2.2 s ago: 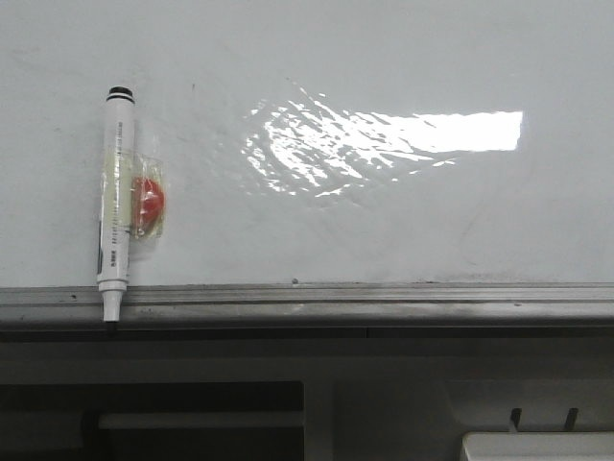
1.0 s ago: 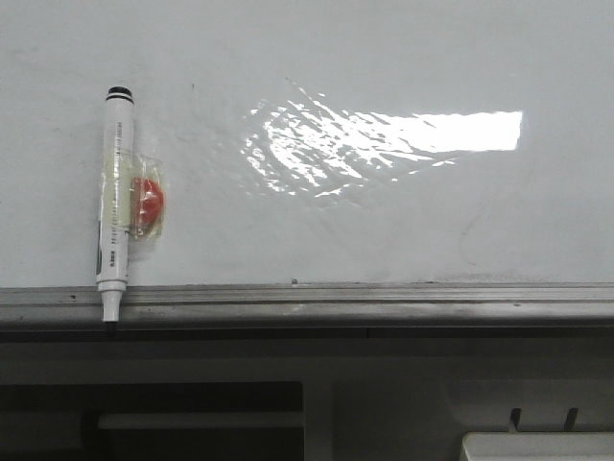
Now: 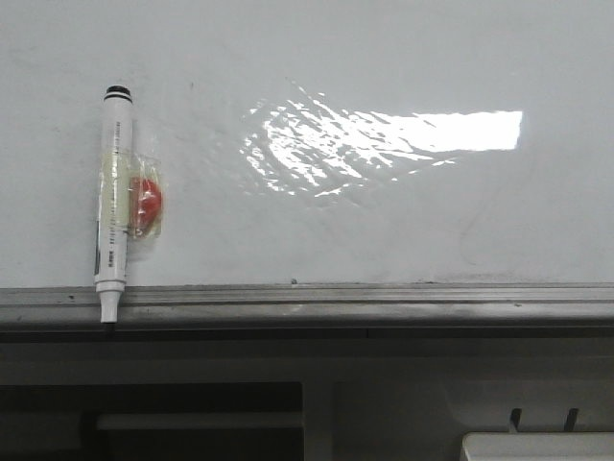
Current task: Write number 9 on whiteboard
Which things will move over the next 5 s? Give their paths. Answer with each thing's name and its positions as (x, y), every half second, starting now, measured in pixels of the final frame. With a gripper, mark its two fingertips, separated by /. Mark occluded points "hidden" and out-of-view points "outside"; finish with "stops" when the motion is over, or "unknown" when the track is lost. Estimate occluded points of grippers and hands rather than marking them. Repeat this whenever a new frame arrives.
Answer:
white marker with taped red magnet: (119, 204) (119, 204) (119, 204) (119, 204) (119, 204) (119, 204) (122, 203) (136, 195) (166, 165) (237, 163) (237, 159)
left gripper: outside outside outside outside outside (117, 240)/(91, 237) (152, 254)/(128, 245) (150, 244)/(135, 237) (174, 225)/(156, 212) (225, 239)/(205, 198) (228, 233)/(206, 190)
right gripper: outside outside outside outside outside outside outside outside outside (268, 76)/(388, 93) (239, 92)/(318, 102)

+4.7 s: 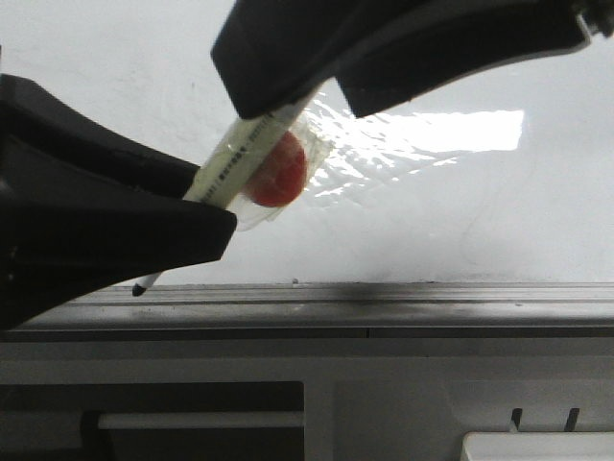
white marker with taped red magnet: (239, 161) (236, 158) (241, 159) (235, 51) (251, 8) (280, 8) (315, 67) (261, 88) (177, 99) (136, 112) (124, 125)
left gripper: (228, 234)/(207, 192) (228, 232)/(205, 188) (197, 182)/(168, 123) outside outside outside outside outside (178, 208)/(136, 163) (168, 204)/(129, 157) (151, 197)/(116, 145)
right gripper: (228, 88)/(351, 100) (247, 94)/(296, 104) (255, 96)/(301, 106) outside outside outside (331, 75)/(372, 85) (270, 15)/(313, 31) (183, 21)/(238, 39) (144, 29)/(222, 51) (139, 39)/(245, 66)

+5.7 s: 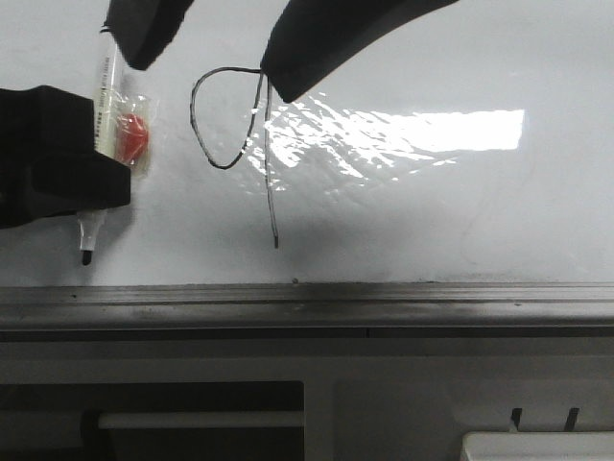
left gripper: (128, 186)/(98, 130) (128, 168)/(78, 108) (128, 149)/(58, 86) outside outside outside outside outside outside outside outside
right gripper: (130, 53)/(277, 86) (134, 60)/(280, 91) (138, 67)/(282, 96) outside outside outside outside outside outside outside outside

